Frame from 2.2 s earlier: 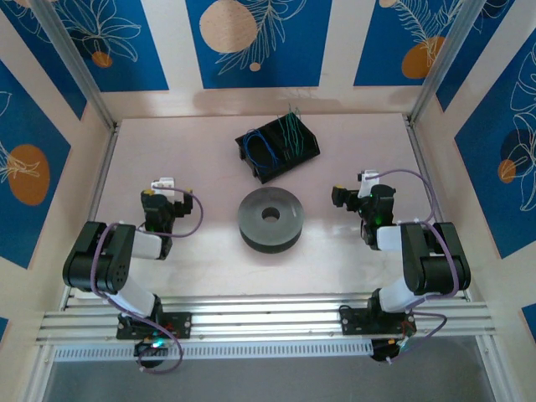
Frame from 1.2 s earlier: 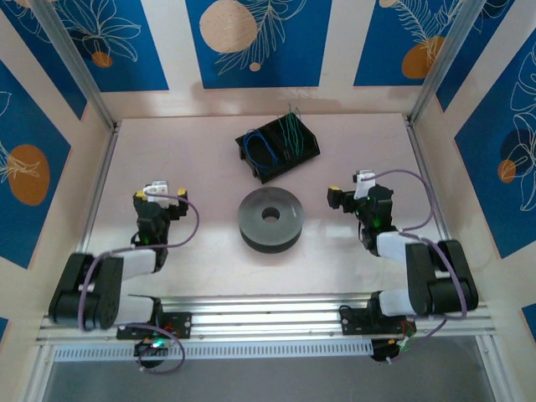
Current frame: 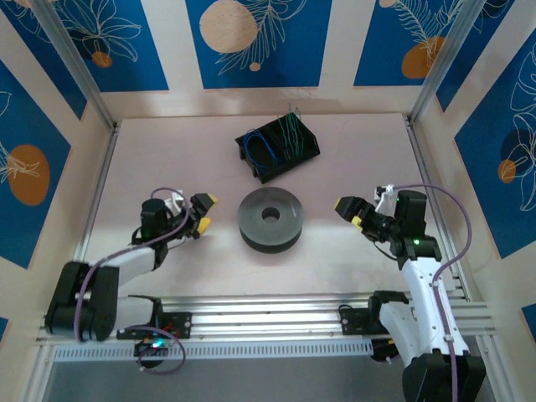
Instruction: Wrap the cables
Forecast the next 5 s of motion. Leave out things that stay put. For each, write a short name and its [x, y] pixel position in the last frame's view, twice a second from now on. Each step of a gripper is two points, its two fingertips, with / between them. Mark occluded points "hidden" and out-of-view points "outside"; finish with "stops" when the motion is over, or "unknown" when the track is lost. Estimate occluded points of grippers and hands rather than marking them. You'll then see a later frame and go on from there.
dark grey spool: [271, 219] [271, 219] [266, 210] [224, 185] [177, 205] [178, 206] [185, 210] [196, 212] [217, 205] [242, 197] [252, 192]
blue cable: [260, 149] [260, 149] [260, 149] [260, 149] [260, 149] [260, 149] [263, 148] [273, 134] [295, 146] [320, 164] [330, 175]
robot's left gripper: [210, 219]/[217, 201] [254, 213]/[255, 205] [255, 204]/[255, 204] [212, 173]/[213, 172] [183, 193]/[184, 193] [187, 195]/[188, 195] [191, 199]/[192, 199] [200, 201]/[201, 201] [226, 205]/[227, 205] [256, 186]/[257, 186] [259, 187]/[270, 188]
robot's right gripper: [336, 205]/[353, 218] [327, 214]/[340, 225] [321, 215]/[336, 227] [296, 194]/[317, 200] [253, 152]/[269, 156] [241, 141]/[254, 145] [246, 146]/[246, 146] [249, 121]/[249, 121] [279, 119]/[279, 119] [323, 154]/[323, 154] [325, 165]/[325, 165]

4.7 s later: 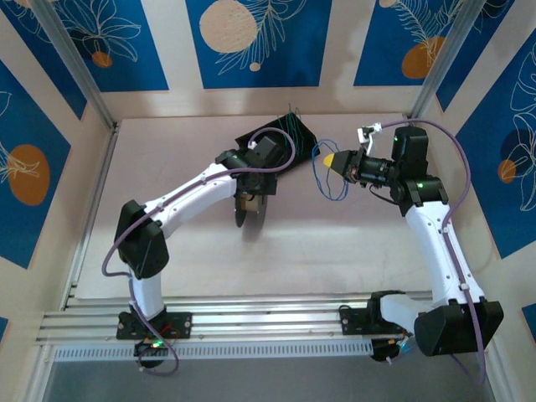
blue cable: [330, 171] [330, 175] [329, 176] [317, 172] [295, 170] [277, 170] [275, 171] [274, 170] [275, 165] [273, 159] [274, 158]
robot's left gripper: [262, 186]/[265, 186] [259, 185]/[273, 186] [254, 172]/[286, 174] [242, 172]/[263, 173] [249, 161]/[261, 156] [264, 159]/[270, 153] [272, 159]/[275, 155] [278, 163]/[281, 158] [276, 160]/[276, 160] [229, 138]/[229, 138] [218, 140]/[218, 140]
robot's right gripper: [325, 161]/[325, 161] [325, 165]/[325, 165] [326, 165]/[326, 165] [320, 162]/[320, 162] [293, 169]/[293, 169] [283, 174]/[283, 174] [281, 169]/[281, 169] [279, 165]/[279, 165] [285, 161]/[285, 161] [318, 158]/[318, 158] [329, 160]/[329, 160]

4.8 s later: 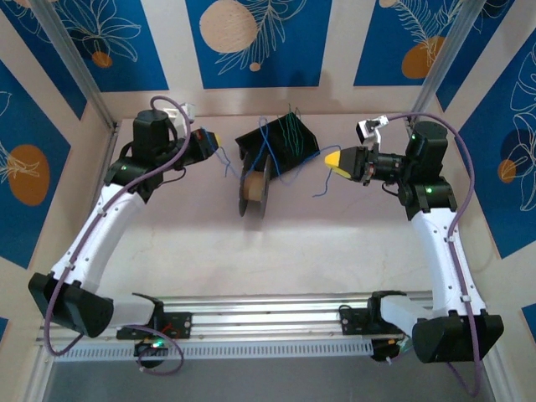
blue cable: [270, 158] [281, 157] [293, 158] [339, 167] [336, 169] [324, 162] [325, 162] [327, 160] [328, 164] [328, 173] [317, 184]
robot's left gripper: [218, 140]/[218, 139] [211, 136]/[211, 136] [260, 112]/[261, 112] [311, 115]/[311, 116] [323, 118]/[324, 118] [313, 121]/[313, 121] [302, 123]/[302, 123] [304, 127]/[304, 127] [290, 126]/[305, 125] [232, 127]/[260, 122] [253, 148]/[269, 135]
robot's right gripper: [326, 159]/[326, 160] [352, 164]/[352, 164] [357, 165]/[358, 168] [366, 144]/[369, 153] [350, 140]/[351, 143] [328, 148]/[329, 147] [295, 167]/[299, 162] [291, 159]/[298, 154] [289, 156]/[289, 156] [292, 162]/[293, 161] [275, 192]/[275, 192]

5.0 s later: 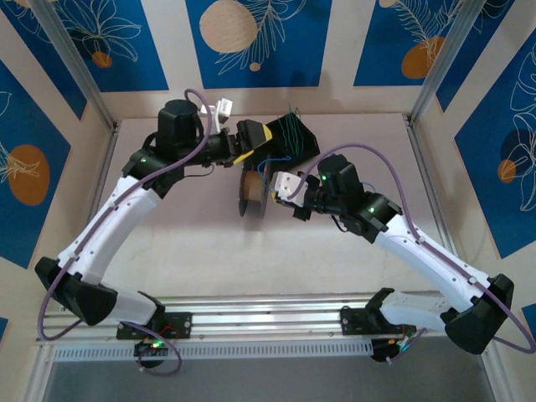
blue cable: [317, 184] [319, 181] [320, 188] [327, 188] [327, 188] [324, 185] [317, 183] [321, 180] [328, 191] [327, 200] [315, 203]
robot's left gripper: [252, 148]/[269, 135] [275, 158]/[281, 149] [274, 140]/[274, 140] [282, 164]/[292, 156] [299, 169]/[302, 164] [287, 148]/[288, 148] [294, 127]/[295, 127] [305, 131]/[306, 131] [290, 139]/[309, 134] [217, 159]/[241, 152] [216, 198]/[240, 194]
robot's right gripper: [275, 192]/[275, 192] [271, 189]/[271, 188] [278, 198]/[278, 198] [288, 195]/[288, 195] [286, 199]/[286, 199] [286, 199]/[286, 199] [285, 195]/[293, 177] [280, 173]/[286, 162] [282, 173]/[282, 173] [277, 205]/[277, 205] [254, 220]/[255, 220]

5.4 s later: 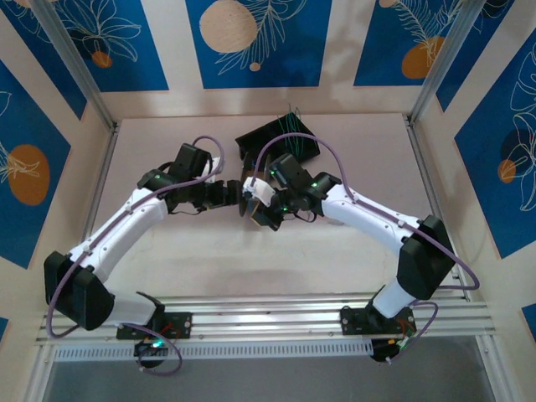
dark grey spool: [255, 184] [255, 184] [255, 184] [255, 184] [255, 184] [255, 184] [255, 184] [255, 182] [253, 177] [242, 153] [230, 138]
blue cable: [306, 204] [304, 207] [302, 209] [298, 212] [293, 215] [292, 215] [291, 215] [289, 215] [285, 214] [280, 211] [256, 214]
robot's left gripper: [221, 202]/[243, 197] [221, 206]/[245, 199] [222, 204]/[244, 195] [228, 185]/[247, 173] [229, 188]/[252, 183] [234, 190]/[251, 189] [241, 192]/[250, 192] [244, 192]/[246, 192] [241, 189]/[242, 189] [225, 158]/[226, 158] [213, 155]/[214, 155]
robot's right gripper: [253, 218]/[253, 218] [251, 224]/[251, 223] [248, 218]/[248, 218] [255, 236]/[256, 236] [253, 232]/[254, 232] [252, 228]/[252, 228] [252, 228]/[253, 227] [252, 228]/[253, 228] [249, 239]/[255, 221] [271, 205]/[280, 187] [294, 171]/[297, 169]

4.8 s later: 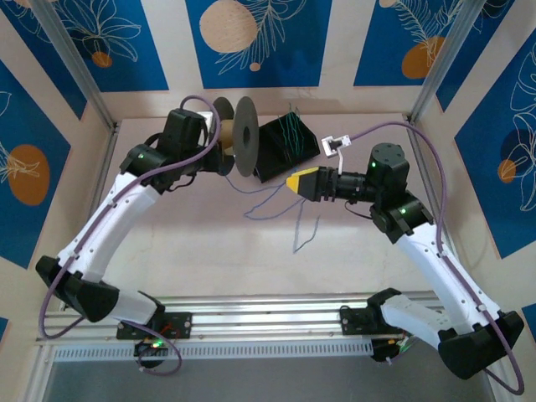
dark grey spool: [234, 137] [227, 135] [223, 131] [229, 124] [232, 126] [234, 128] [237, 141] [240, 154] [240, 165] [224, 169] [224, 184]
blue cable: [276, 209] [256, 213] [255, 211] [266, 200] [269, 200] [267, 204] [281, 189] [295, 175] [306, 170] [305, 203] [301, 214]
robot's left gripper: [217, 153]/[219, 153] [211, 157]/[213, 157] [207, 149]/[208, 149] [212, 142]/[213, 143] [215, 143]/[216, 144] [216, 144]/[217, 144] [226, 160]/[227, 161] [228, 174]/[230, 175] [214, 172]/[215, 172] [207, 182]/[208, 182] [211, 195]/[212, 195]
robot's right gripper: [287, 181]/[292, 177] [311, 157]/[313, 163] [299, 171]/[302, 182] [273, 178]/[279, 190] [269, 184]/[274, 194] [274, 188]/[274, 188] [318, 164]/[319, 164] [315, 139]/[315, 139] [315, 154]/[315, 154] [316, 191]/[317, 191] [306, 198]/[306, 198]

